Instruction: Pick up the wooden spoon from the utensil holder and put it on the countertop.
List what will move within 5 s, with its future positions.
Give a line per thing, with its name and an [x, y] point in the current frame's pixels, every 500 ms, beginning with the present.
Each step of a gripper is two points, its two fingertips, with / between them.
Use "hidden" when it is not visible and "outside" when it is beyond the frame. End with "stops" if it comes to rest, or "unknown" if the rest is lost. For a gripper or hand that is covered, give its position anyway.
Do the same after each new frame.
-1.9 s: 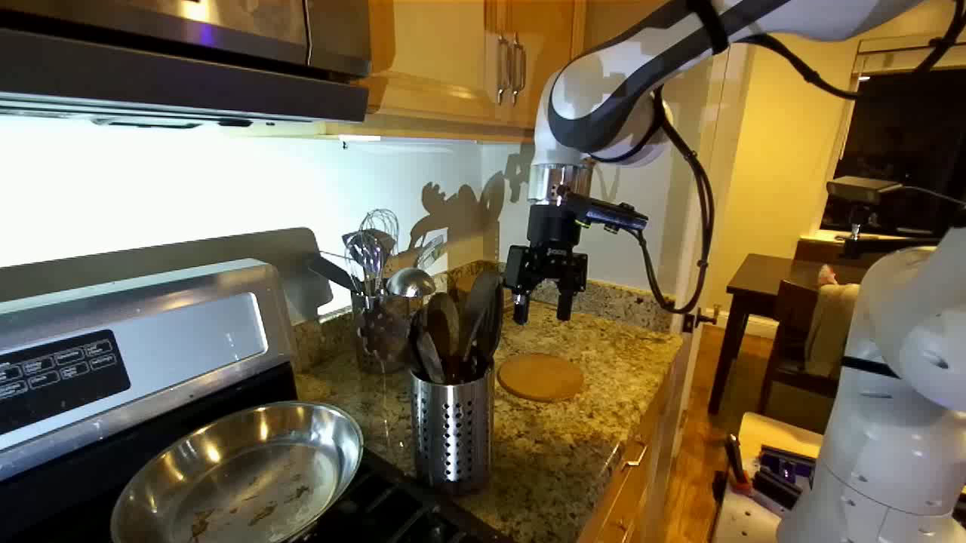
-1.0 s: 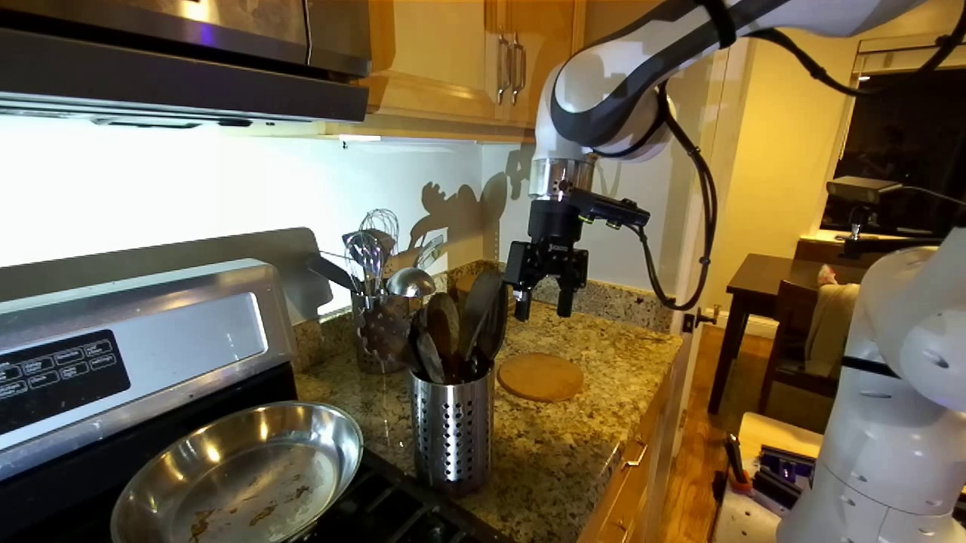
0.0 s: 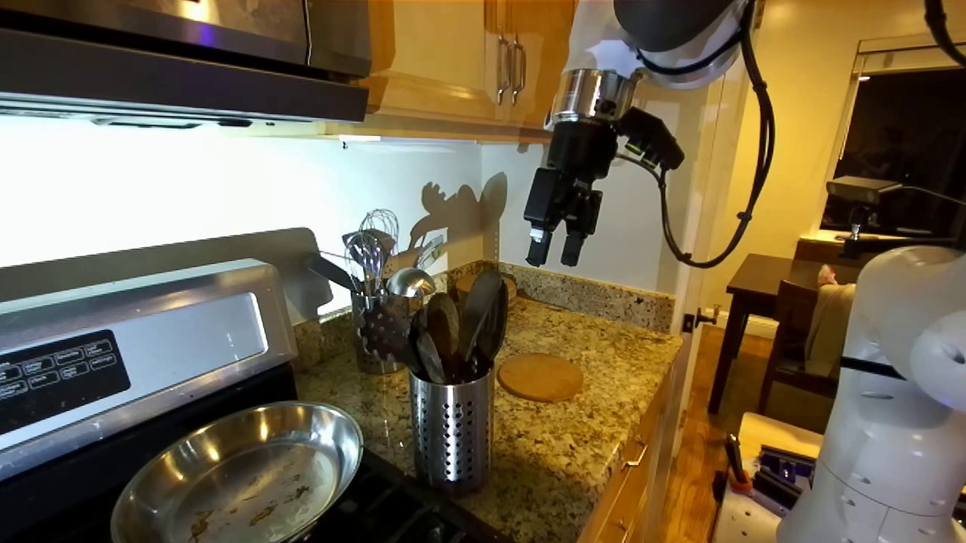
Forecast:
gripper: [566, 263]/[537, 262] [534, 259]/[502, 257] [511, 265]/[475, 263] [485, 268]/[447, 264] [475, 266]/[435, 261] [479, 264]/[441, 262] [480, 264]/[442, 264] [485, 274]/[447, 273] [481, 277]/[442, 275] [472, 282]/[433, 282] [462, 272]/[426, 278]

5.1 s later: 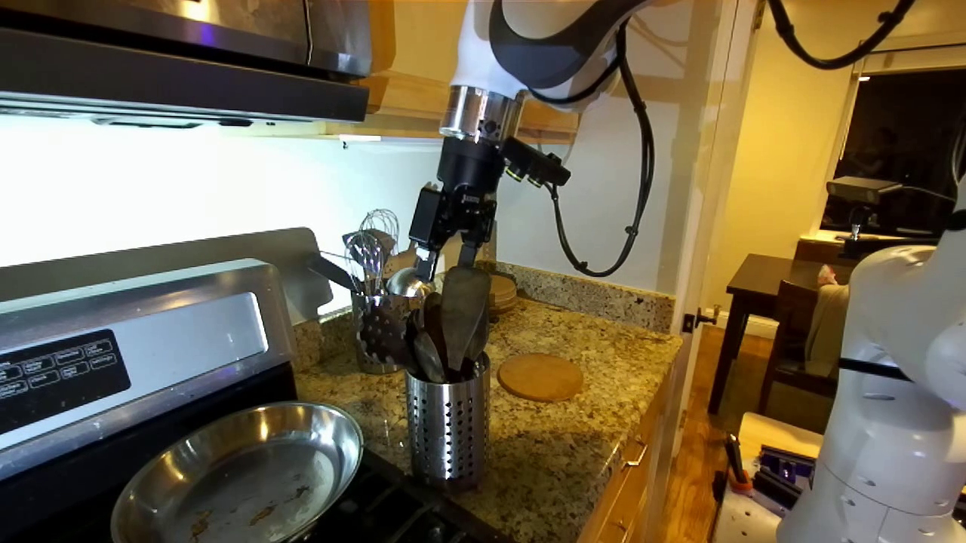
wooden spoon: [457, 344] [463, 346] [475, 350] [480, 351] [485, 351] [487, 350] [488, 350] [484, 350] [481, 350] [474, 340] [464, 312]
gripper: [461, 271]/[426, 278] [463, 271]/[428, 281] [474, 283]/[441, 294] [484, 285]/[450, 294] [496, 282]/[462, 289] [511, 282]/[476, 285] [514, 292]/[479, 291] [505, 302]/[487, 302] [495, 303]/[491, 303] [486, 297]/[482, 296] [476, 274]/[473, 273]

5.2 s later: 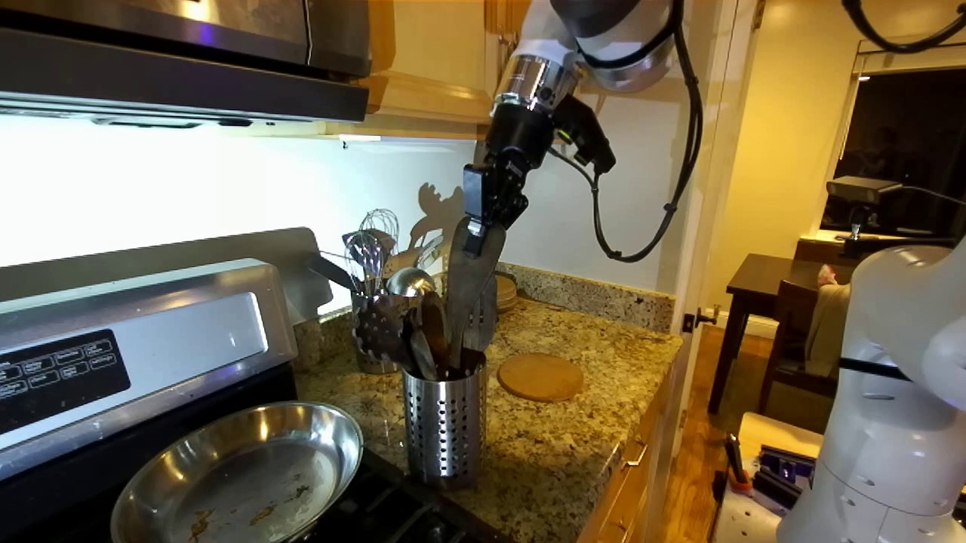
wooden spoon: [460, 299] [464, 245] [472, 190] [489, 139] [521, 125] [552, 161] [565, 234] [568, 290] [559, 330] [550, 359] [540, 376]
gripper: [475, 256]/[472, 255] [477, 193]/[474, 191] [489, 128]/[486, 125] [517, 73]/[515, 69] [553, 64]/[552, 61] [575, 108]/[573, 106] [577, 178]/[575, 176] [576, 226]/[574, 223] [562, 265]/[561, 262] [553, 298]/[551, 296] [547, 314]/[546, 311]

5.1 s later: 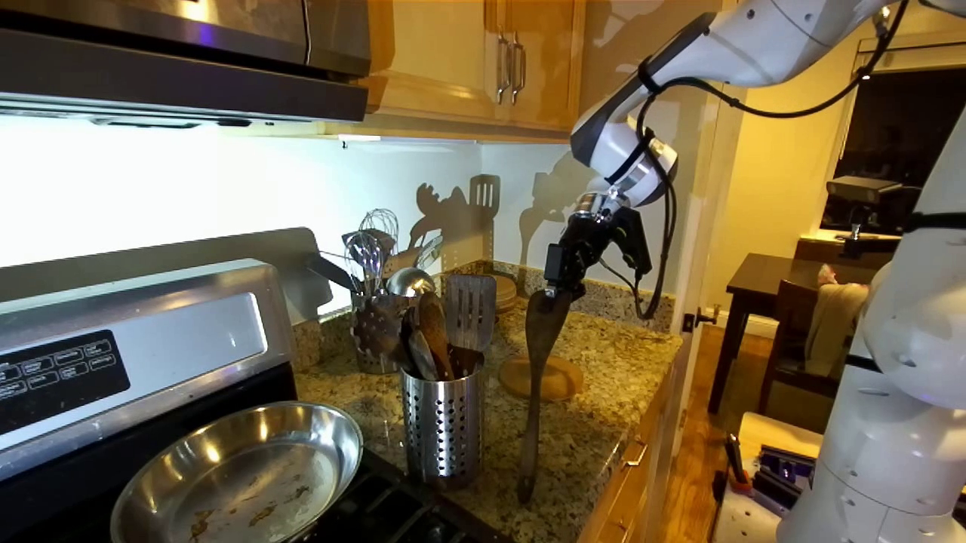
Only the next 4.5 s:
wooden spoon: [539, 379] [539, 379] [538, 380] [535, 382] [536, 388] [547, 389] [559, 389] [569, 388] [549, 376] [549, 377]
gripper: [548, 316]/[547, 313] [548, 317]/[547, 314] [548, 318]/[547, 316] [546, 325]/[544, 322] [544, 335]/[542, 332] [542, 348]/[541, 346] [541, 371]/[539, 369] [524, 359]/[522, 357] [512, 348]/[508, 345] [525, 349]/[509, 342]

